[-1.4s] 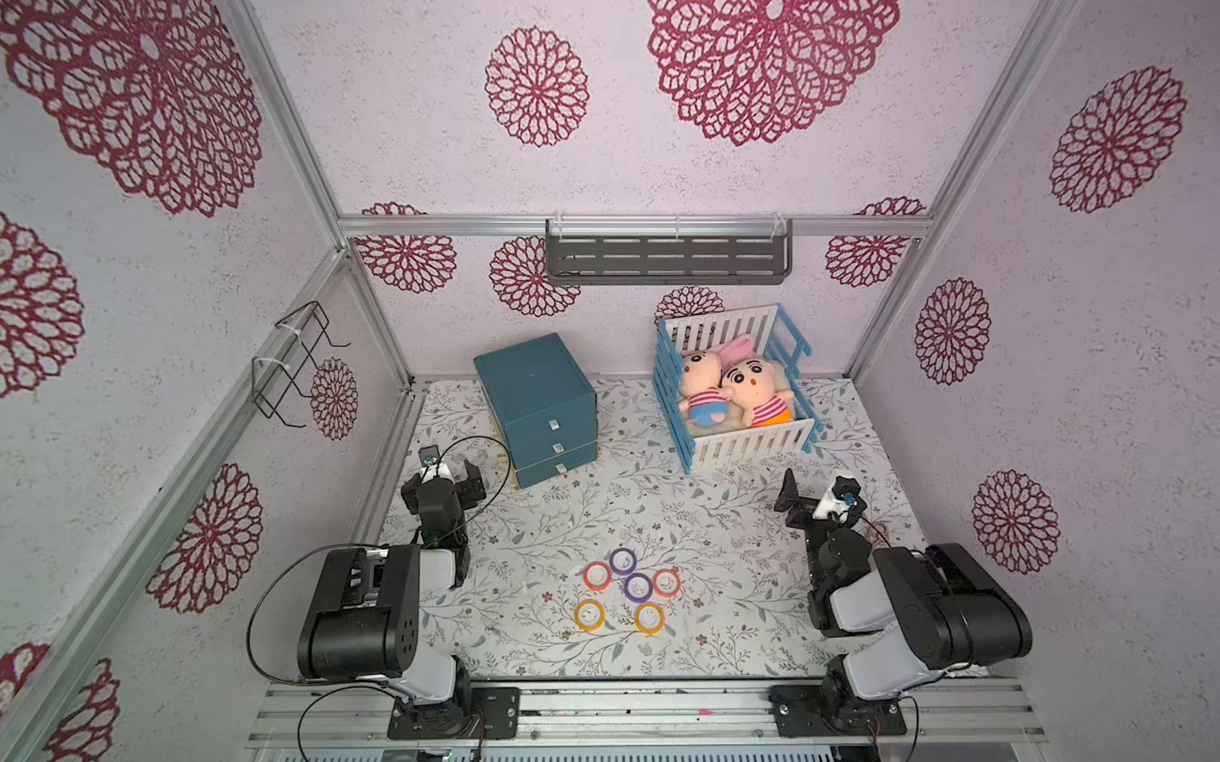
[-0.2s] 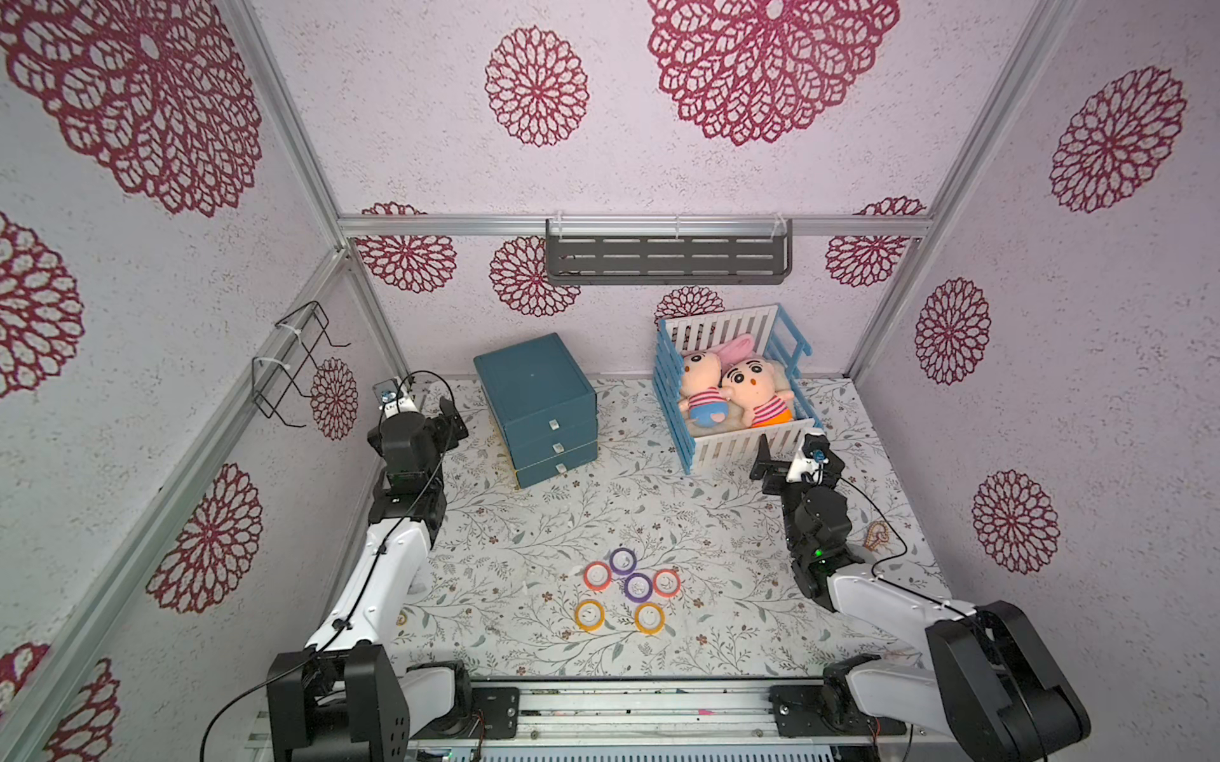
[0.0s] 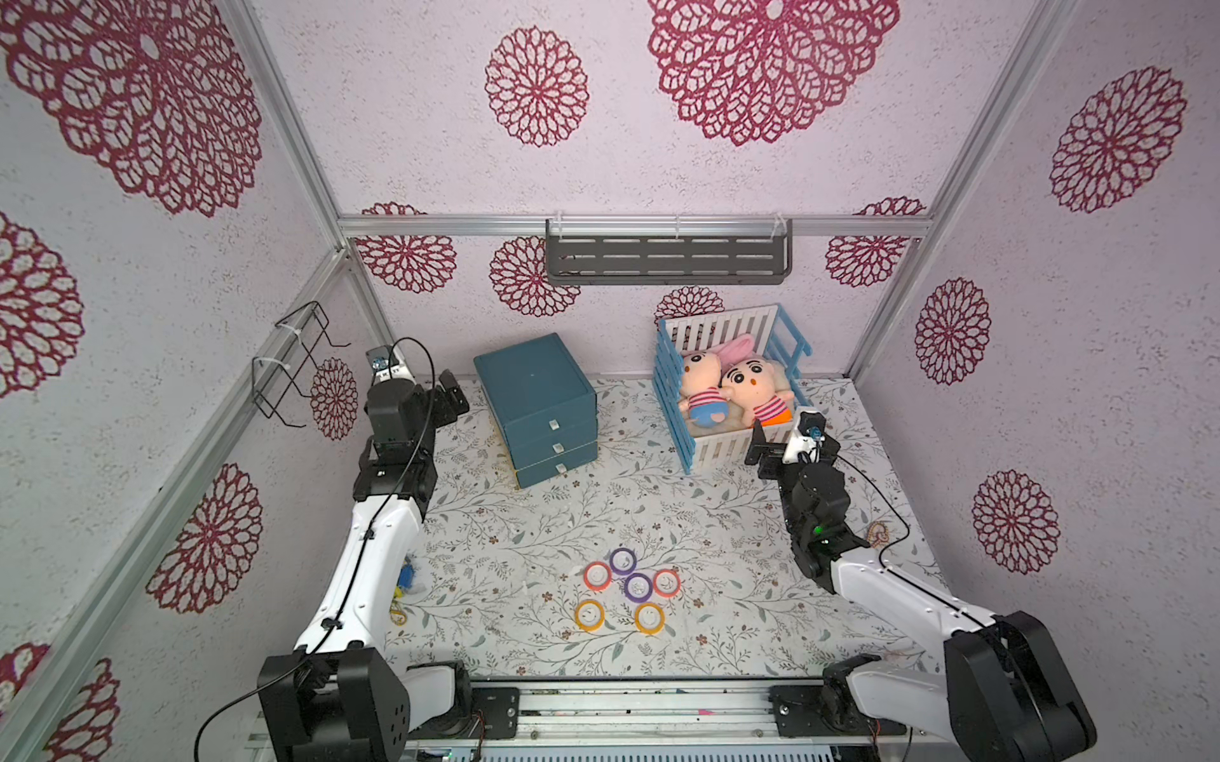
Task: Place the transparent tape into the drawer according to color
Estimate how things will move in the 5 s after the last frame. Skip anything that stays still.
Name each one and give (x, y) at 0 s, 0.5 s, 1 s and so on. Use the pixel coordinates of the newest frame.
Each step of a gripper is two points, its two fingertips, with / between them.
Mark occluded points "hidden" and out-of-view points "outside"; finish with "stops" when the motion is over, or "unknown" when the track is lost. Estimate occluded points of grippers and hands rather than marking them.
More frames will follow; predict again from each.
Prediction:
teal drawer cabinet: (538, 408) (538, 408) (538, 408) (551, 407) (574, 405) (597, 404) stops
teal drawer with pull tab: (543, 400) (543, 400) (543, 400) (557, 400) (580, 400) (602, 400) stops
robot's left gripper: (395, 392)/(447, 374) (447, 386)/(490, 370) (465, 383)/(505, 367) (488, 381)/(525, 370) (522, 387)/(557, 381) (547, 388)/(581, 383) (541, 393)/(582, 388) (545, 402)/(579, 393) stops
robot's right gripper: (755, 423)/(809, 426) (735, 424)/(785, 423) (732, 430)/(782, 428) (730, 431)/(779, 429) (724, 433)/(771, 430) (702, 441)/(745, 437) (636, 452)/(670, 447) (612, 440)/(634, 446) (606, 436)/(619, 444) (603, 429)/(611, 437) (607, 422)/(613, 430)

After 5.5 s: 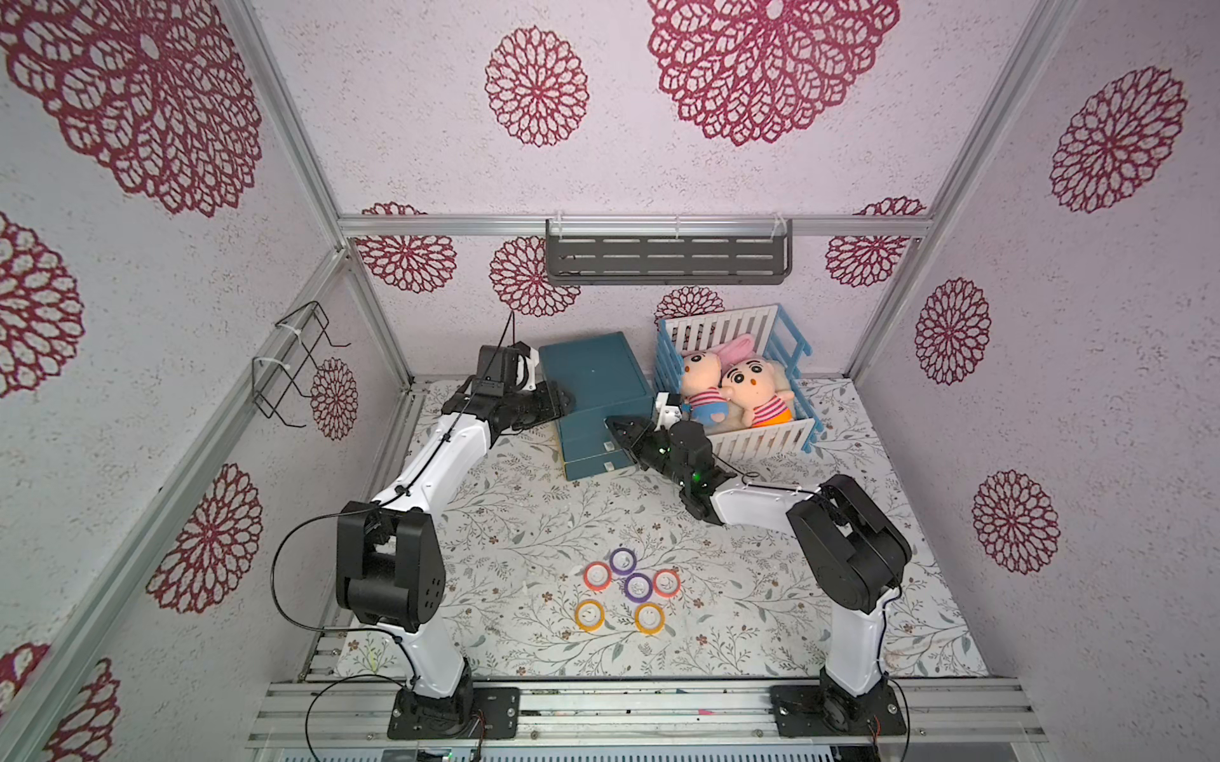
teal drawer with pull tab: (602, 400) (602, 400) (604, 404) (610, 419) (616, 432) stops
robot's left gripper: (552, 407)/(574, 399) (553, 407)/(573, 399) (553, 407)/(573, 400) (554, 407)/(573, 400) (554, 407)/(573, 400) (554, 407)/(573, 400) (550, 408)/(577, 398) (532, 407)/(570, 393) (510, 473)/(550, 457) (512, 518)/(551, 499) (514, 520)/(553, 501)
robot's right gripper: (608, 418)/(613, 425) (609, 419)/(610, 420) (612, 423)/(612, 424) (620, 438)/(621, 440) (626, 456)/(627, 457) (626, 467)/(627, 468) (627, 461)/(650, 476) (637, 475)/(674, 477) (662, 535)/(705, 526) (670, 570)/(713, 558) (667, 581)/(707, 565)

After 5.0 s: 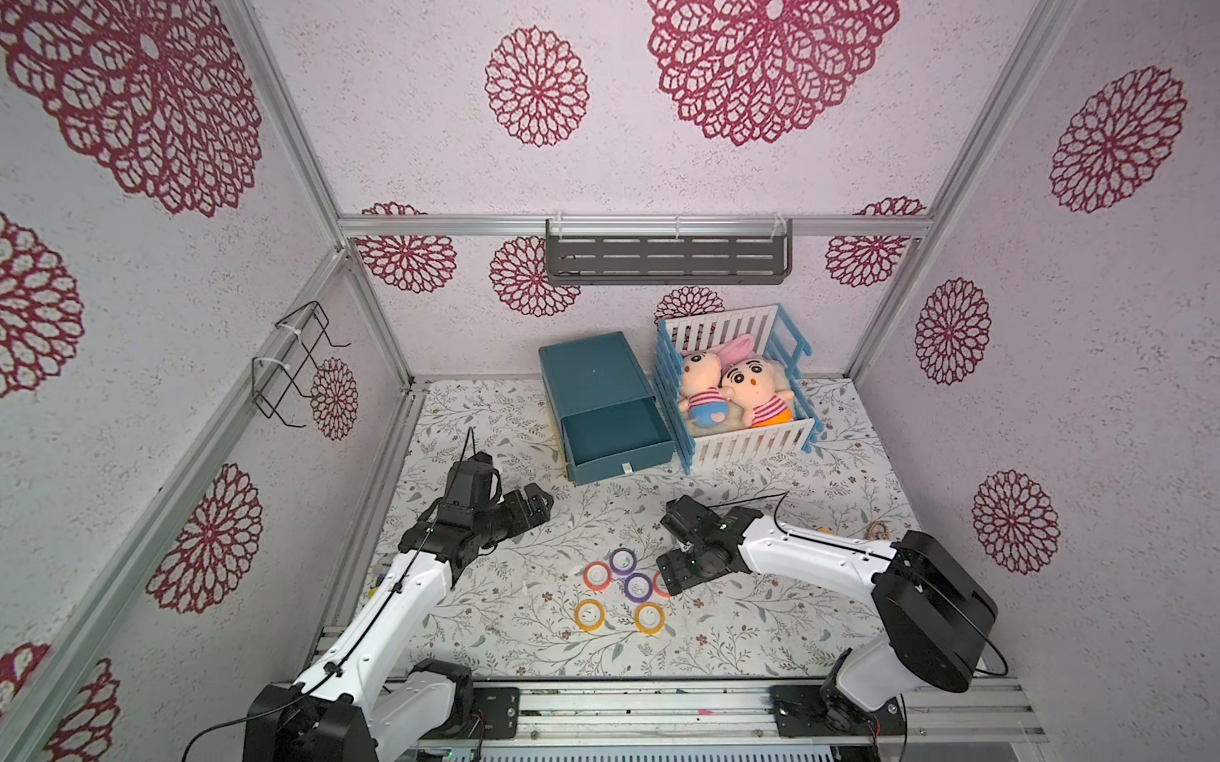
red tape ring: (665, 581) (667, 581) (675, 583) (676, 585) (673, 585) (673, 585) (678, 581) (665, 541) (657, 452) (640, 430) (630, 429)
robot's left gripper: (514, 520)/(553, 501) (513, 520)/(552, 501) (513, 521)/(552, 502) (512, 521)/(552, 504) (512, 522)/(552, 504) (511, 523)/(551, 505) (511, 524)/(551, 506) (515, 524)/(555, 506) (519, 528)/(559, 512) (528, 532)/(568, 517) (531, 532)/(571, 518)
robot's right gripper: (667, 581)/(707, 565) (669, 583)/(708, 566) (678, 582)/(707, 570) (678, 584)/(697, 574) (679, 584)/(688, 580) (681, 584)/(688, 580) (686, 581)/(693, 577) (677, 538)/(684, 534) (671, 449)/(679, 446) (644, 421)/(652, 418) (632, 422)/(658, 415)

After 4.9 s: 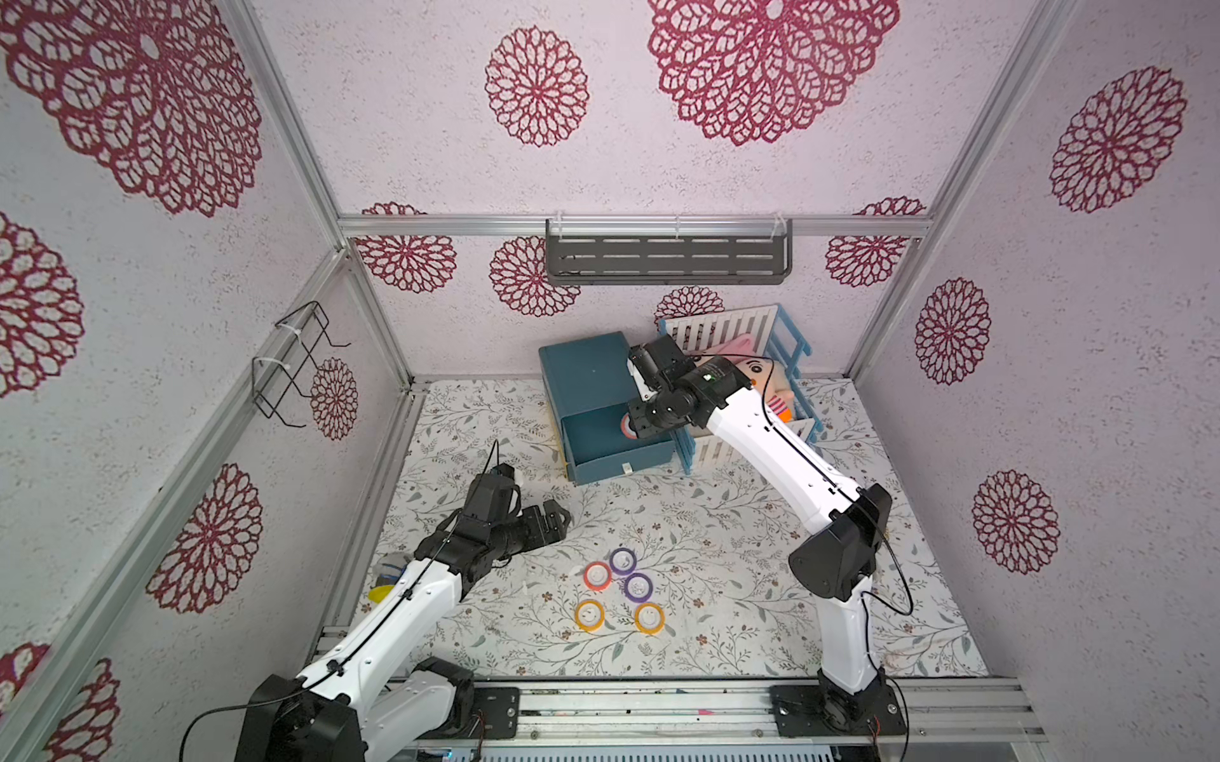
red tape ring: (597, 575) (597, 575) (597, 575) (597, 575) (597, 575) (593, 578) hidden (578, 589) stops
robot's left gripper: (530, 532)/(570, 517) (534, 539)/(575, 527) (544, 557)/(589, 551) (551, 573)/(599, 574) (547, 578)/(594, 580) (544, 579)/(591, 579) (526, 591)/(575, 589) (537, 590)/(580, 587) (541, 596)/(576, 594) (549, 592)/(571, 592) (557, 592)/(565, 592)
robot's right gripper: (638, 422)/(653, 417) (618, 426)/(664, 412) (650, 432)/(697, 424) (689, 456)/(735, 454) (701, 448)/(747, 448) (704, 447)/(749, 447) (704, 447)/(749, 448) (706, 447)/(752, 448) (709, 447)/(754, 448) (701, 484)/(743, 486) (699, 484)/(740, 486)

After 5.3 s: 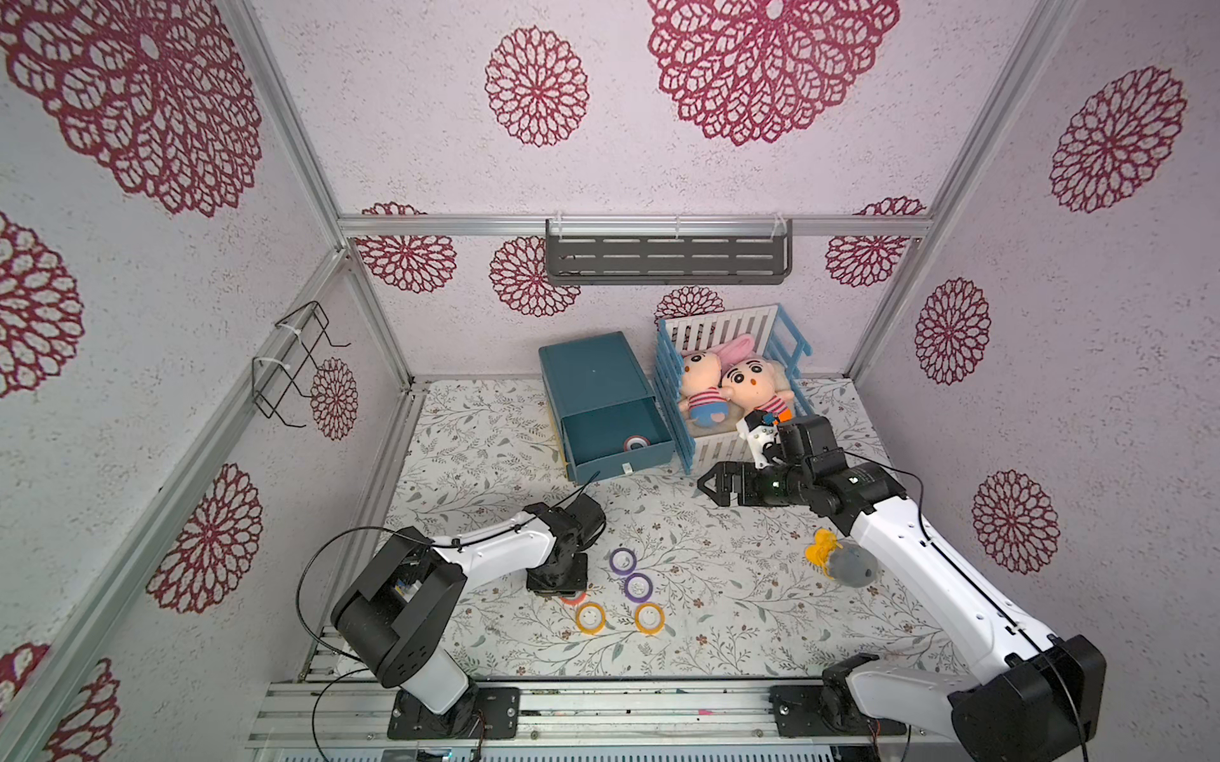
red tape ring: (572, 592) (560, 577) hidden (576, 448) (600, 419) (609, 431) (612, 457) stops
robot's left gripper: (556, 592)/(564, 592) (543, 575)/(552, 574) (533, 523)/(543, 522) (550, 451)/(560, 450) (578, 416)/(587, 415) (580, 425)/(600, 425) (554, 413)/(605, 412) (525, 399)/(574, 387) (539, 405)/(575, 395) (547, 403)/(569, 397) (549, 403)/(569, 398)
robot's right gripper: (699, 484)/(740, 485) (699, 483)/(739, 484) (699, 481)/(739, 482) (699, 478)/(738, 480) (700, 475)/(739, 477) (698, 471)/(737, 474) (675, 482)/(714, 479) (656, 483)/(696, 477) (650, 479)/(691, 471) (639, 490)/(680, 480) (625, 492)/(664, 480)

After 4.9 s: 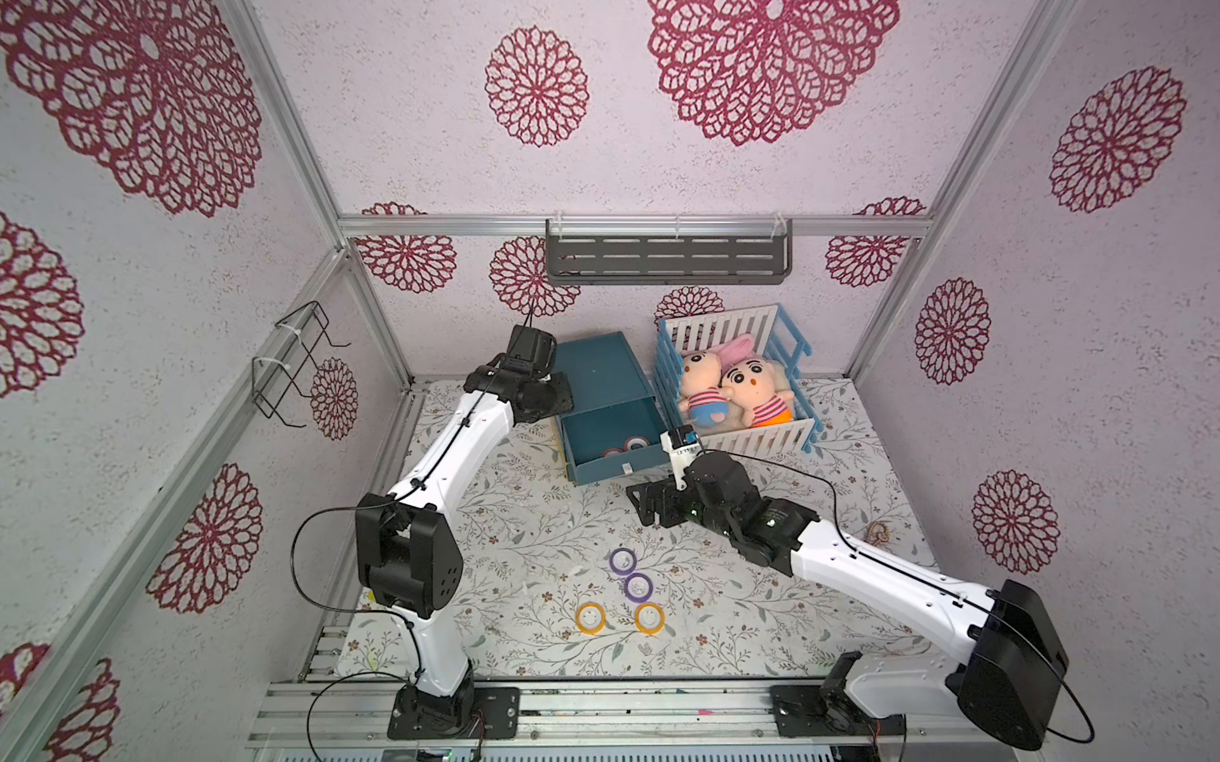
teal drawer with pull tab: (618, 438) (618, 438) (618, 438) (614, 431) (611, 419) (605, 407) stops
robot's right gripper: (627, 492)/(669, 480) (618, 484)/(650, 475) (614, 471)/(643, 463) (603, 455)/(633, 447) (595, 437)/(625, 431) (590, 423)/(619, 418) (589, 419)/(618, 414) (591, 426)/(624, 420) (617, 448)/(644, 450) (610, 450)/(626, 459) (612, 447)/(622, 457)

